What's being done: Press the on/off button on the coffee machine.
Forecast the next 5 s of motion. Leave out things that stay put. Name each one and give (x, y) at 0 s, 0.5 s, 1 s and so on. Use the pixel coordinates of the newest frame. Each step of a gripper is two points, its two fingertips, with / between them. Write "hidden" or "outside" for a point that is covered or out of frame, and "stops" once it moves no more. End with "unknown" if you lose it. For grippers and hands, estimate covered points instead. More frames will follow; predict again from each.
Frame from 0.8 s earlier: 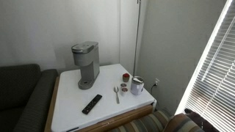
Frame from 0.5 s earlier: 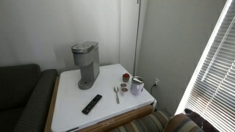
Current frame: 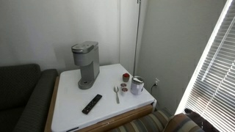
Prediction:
gripper: outside outside (74, 10)/(44, 3) (85, 12)/(61, 8) (84, 11)/(61, 8) (81, 10)/(59, 9) (86, 16)/(67, 16) (88, 25)/(76, 24) (83, 29)/(80, 29) (81, 30)/(81, 30) (81, 31)/(81, 31)

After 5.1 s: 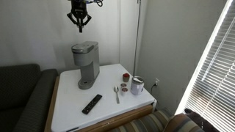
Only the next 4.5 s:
gripper: (81, 32)/(81, 32) (80, 39)/(79, 39) (80, 44)/(79, 44) (81, 46)/(80, 46) (81, 47)/(80, 47) (80, 47)/(80, 47) (80, 47)/(80, 47) (80, 43)/(80, 43) (77, 37)/(77, 37) (79, 36)/(73, 35)

